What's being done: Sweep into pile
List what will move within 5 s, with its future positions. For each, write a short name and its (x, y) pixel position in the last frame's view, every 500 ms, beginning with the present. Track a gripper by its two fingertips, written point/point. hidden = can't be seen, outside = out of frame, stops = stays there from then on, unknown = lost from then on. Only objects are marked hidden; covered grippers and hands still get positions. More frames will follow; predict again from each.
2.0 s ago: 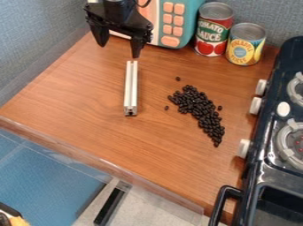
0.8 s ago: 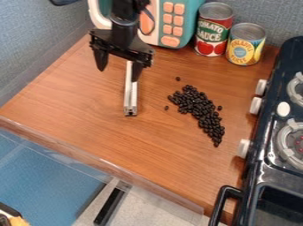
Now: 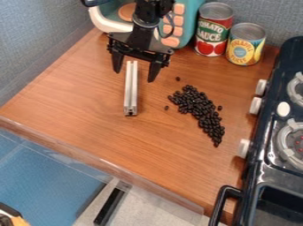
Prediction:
silver aluminum bar: (131, 88) (131, 88) (130, 88) (129, 86) (145, 79) (179, 87) (208, 103) (219, 117) (220, 122) (217, 125) (221, 126)
black robot gripper: (117, 73)/(150, 82) (115, 80)/(148, 86) (115, 90)/(142, 94) (121, 91)/(136, 94) (137, 83)/(154, 86) (171, 88)/(188, 92) (199, 106)/(217, 111) (209, 121)/(228, 126) (210, 126)/(229, 131) (208, 128)/(227, 133) (211, 130)/(231, 135)

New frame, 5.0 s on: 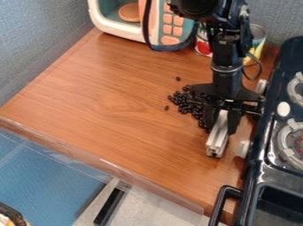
silver aluminum bar: (221, 126) (226, 129) (227, 128) (226, 126) (220, 116) (204, 103) (182, 92) (161, 84) (157, 83) (168, 84) (178, 85)
pile of black beans: (200, 110) (200, 110) (200, 110) (199, 110) (194, 108) (183, 105) (165, 101) (148, 96) (138, 94) (132, 94) (127, 94)
black robot gripper: (211, 130)/(231, 135) (216, 132)/(235, 137) (217, 132)/(236, 136) (217, 130)/(236, 135) (211, 119)/(230, 124) (196, 106)/(214, 110) (173, 95)/(190, 99) (152, 89)/(170, 91) (148, 89)/(166, 90) (159, 90)/(177, 91) (170, 91)/(188, 92)

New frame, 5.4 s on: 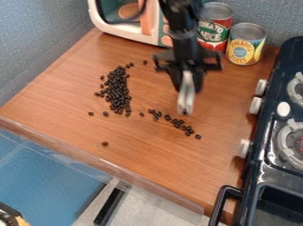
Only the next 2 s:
silver aluminum bar: (187, 85) (197, 112) (203, 128) (206, 130) (210, 133)
black robot gripper: (179, 92)/(197, 92) (188, 117)/(207, 119) (194, 132)/(214, 136) (197, 133)/(217, 137) (201, 136)/(221, 141)

